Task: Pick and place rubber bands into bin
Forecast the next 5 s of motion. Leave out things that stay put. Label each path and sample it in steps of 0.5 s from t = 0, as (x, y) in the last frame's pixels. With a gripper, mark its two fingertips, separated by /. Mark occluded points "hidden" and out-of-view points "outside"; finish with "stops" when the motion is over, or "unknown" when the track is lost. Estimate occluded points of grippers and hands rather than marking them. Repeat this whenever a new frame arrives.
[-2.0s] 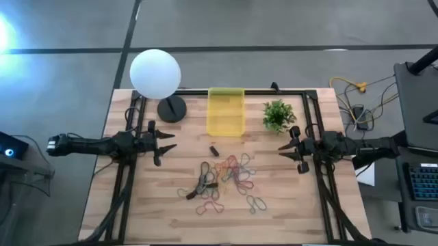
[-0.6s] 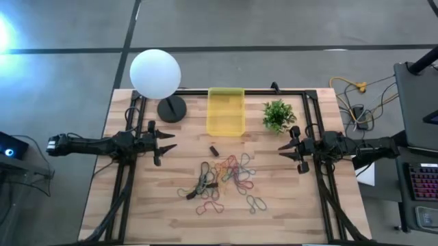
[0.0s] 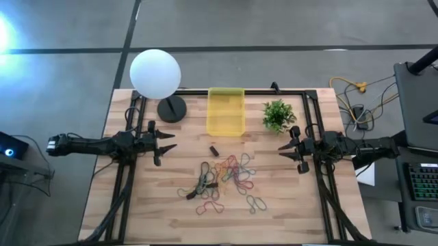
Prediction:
robot's left gripper: (177, 138)/(178, 146) (177, 138)/(178, 146) (174, 131)/(176, 138) (173, 126)/(175, 133) (176, 130)/(178, 136) (185, 145)/(186, 152) (209, 149)/(209, 156) (216, 147)/(216, 154) stops
robot's right gripper: (278, 153)/(277, 151) (278, 153)/(277, 150) (286, 146)/(285, 144) (277, 147)/(276, 144) (270, 151)/(269, 148) (267, 152)/(267, 149) (267, 154)/(266, 151) stops

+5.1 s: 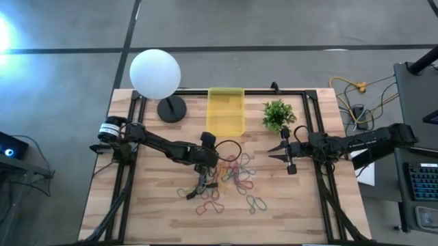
small black block: (214, 151) hidden hidden (220, 142) (219, 132) (218, 120) (220, 119) (221, 120) stops
robot's left gripper: (215, 148)/(213, 154) (217, 148)/(215, 154) (216, 150)/(216, 151) (220, 144)/(220, 144) (215, 119)/(215, 119) (216, 114)/(216, 114) (217, 115)/(217, 118) (202, 137)/(202, 141) (207, 158)/(207, 162) (206, 160)/(206, 163) (209, 157)/(209, 157)

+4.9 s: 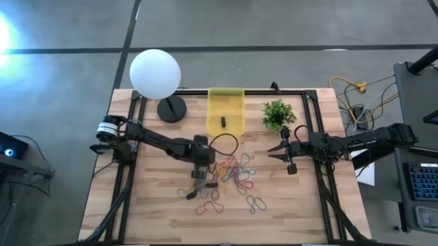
black rubber band: (204, 178) (214, 161) (225, 156) (226, 164) (227, 169) (228, 162) (228, 154) (225, 134) (222, 120) stops
green rubber band: (205, 180) (216, 170) (225, 167) (230, 177) (235, 185) (240, 193) (245, 200) stops
green rubber band: (190, 192) (193, 185) (201, 176) stops
robot's left gripper: (207, 158)/(207, 158) (218, 148)/(218, 148) (228, 147)/(228, 147) (235, 172)/(235, 172) (231, 164)/(231, 164) (238, 170)/(238, 170) (232, 153)/(232, 153) (233, 127)/(233, 127) (225, 108)/(225, 108) (219, 109)/(219, 110) (217, 108)/(218, 112)

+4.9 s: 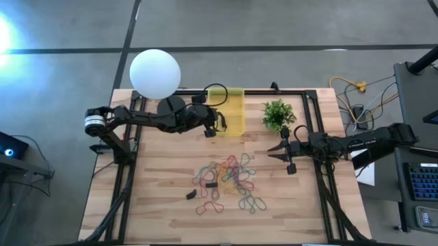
small black block: (192, 195) (192, 195) (192, 195) (192, 195) (192, 195) (192, 195) (192, 195) (192, 195) (192, 194) (203, 169) (214, 139)
robot's left gripper: (216, 109)/(218, 113) (215, 114)/(216, 118) (208, 145)/(208, 150) (198, 176)/(198, 181) (199, 189)/(199, 193) (196, 191)/(196, 196) (194, 188)/(194, 193) (193, 189)/(193, 193) (193, 191)/(193, 191) (207, 167)/(207, 167) (215, 132)/(215, 132)

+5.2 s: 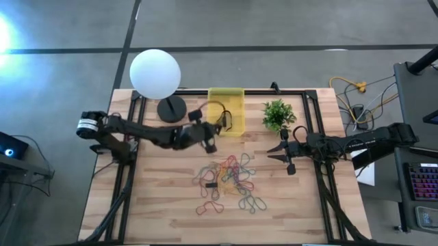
robot's left gripper: (218, 124)/(218, 124) (216, 116)/(216, 116) (220, 118)/(220, 118) (221, 116)/(222, 118) (220, 120)/(222, 125) (215, 150)/(215, 155) (212, 170)/(212, 175) (214, 179)/(213, 184) (213, 181)/(213, 186) (214, 184)/(213, 189) (213, 186)/(213, 186)

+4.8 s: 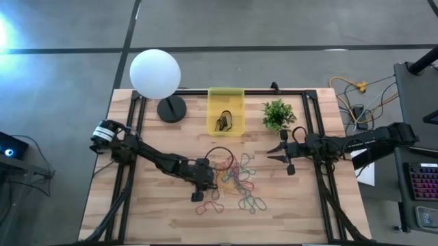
small black block: (212, 187) (212, 184) (214, 172) (218, 145) (215, 125) (218, 120) (221, 121) (224, 122) (230, 127) stops
robot's left gripper: (213, 185)/(213, 188) (214, 185)/(214, 185) (218, 171)/(218, 171) (222, 143)/(222, 143) (220, 123)/(220, 123) (221, 118)/(221, 118) (224, 117)/(224, 117) (223, 116)/(225, 120) (225, 126)/(226, 131) (215, 148)/(215, 153) (208, 154)/(209, 159)
robot's right gripper: (266, 157)/(266, 154) (266, 157)/(266, 154) (266, 156)/(266, 154) (266, 156)/(266, 154) (266, 156)/(266, 154) (266, 156)/(266, 154) (266, 156)/(266, 154) (266, 156)/(266, 154) (266, 157)/(265, 154) (263, 166)/(262, 163) (252, 176)/(251, 173)

